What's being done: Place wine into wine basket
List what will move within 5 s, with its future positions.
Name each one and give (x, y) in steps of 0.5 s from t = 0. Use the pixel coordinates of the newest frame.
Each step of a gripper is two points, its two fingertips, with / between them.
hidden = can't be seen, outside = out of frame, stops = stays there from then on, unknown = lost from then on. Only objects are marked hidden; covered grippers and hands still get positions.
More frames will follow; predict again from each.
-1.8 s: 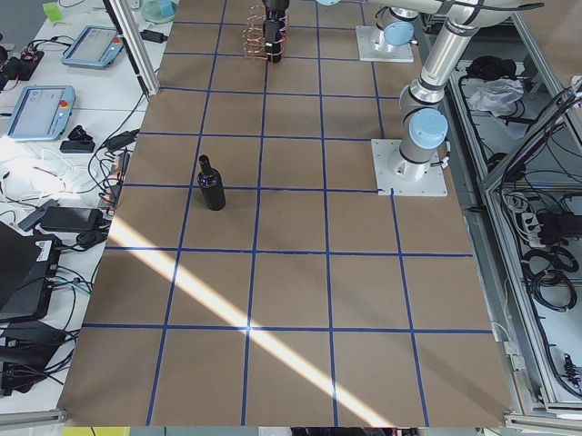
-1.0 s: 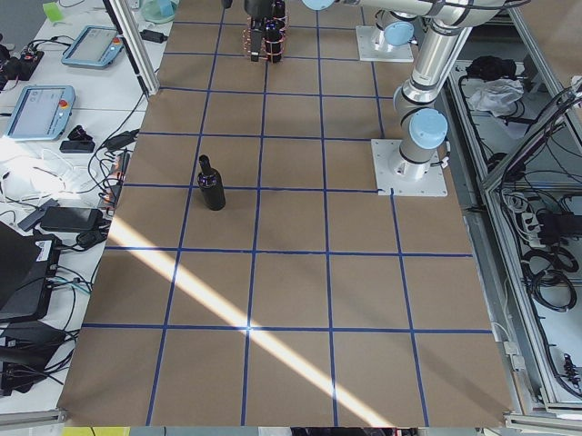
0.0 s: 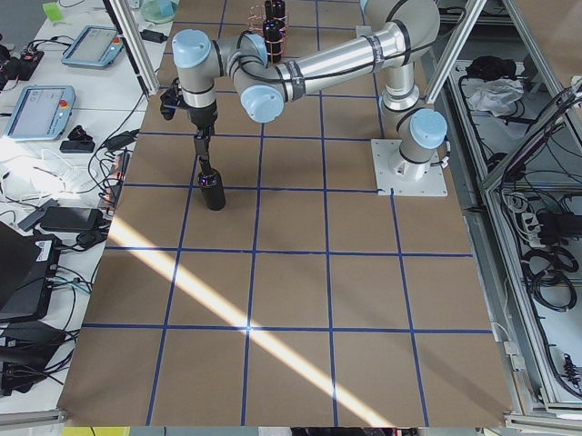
dark wine bottle: (211, 186) (211, 186) (211, 186) (212, 183) (235, 158) (265, 127) (275, 111) (286, 95) (291, 84) stops
robot's left gripper: (207, 158)/(212, 136) (203, 175)/(209, 152) (205, 176)/(209, 157) (207, 169)/(209, 161) (229, 143)/(230, 135) (275, 100)/(274, 93) (294, 73)/(292, 67) (298, 65)/(296, 60) (294, 65)/(292, 60) (295, 65)/(293, 59) (295, 63)/(291, 49)

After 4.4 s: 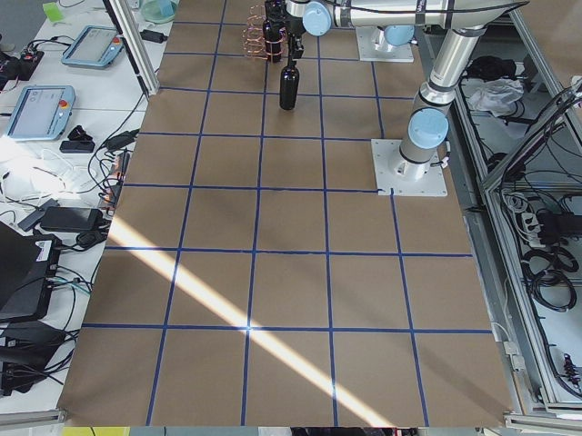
robot's left gripper: (294, 65)/(292, 60) (295, 65)/(292, 55) (286, 57)/(281, 40) (272, 54)/(272, 35) (279, 56)/(282, 38) stops
robot's right gripper: outside outside outside outside (286, 23)/(292, 10) (285, 46)/(293, 32) (287, 62)/(293, 48) (288, 67)/(294, 53) (291, 70)/(296, 59) stops

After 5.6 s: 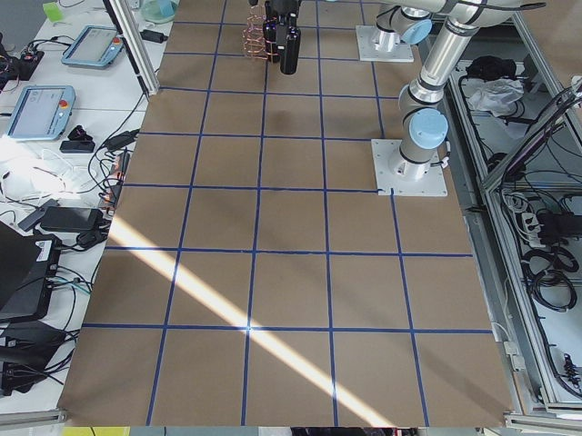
dark wine bottle: (290, 47) (285, 34) (279, 21) (274, 7) (274, 15) (274, 23) stops
robot's right gripper: (295, 15)/(297, 10) outside outside outside outside outside outside outside (278, 2)/outside outside outside

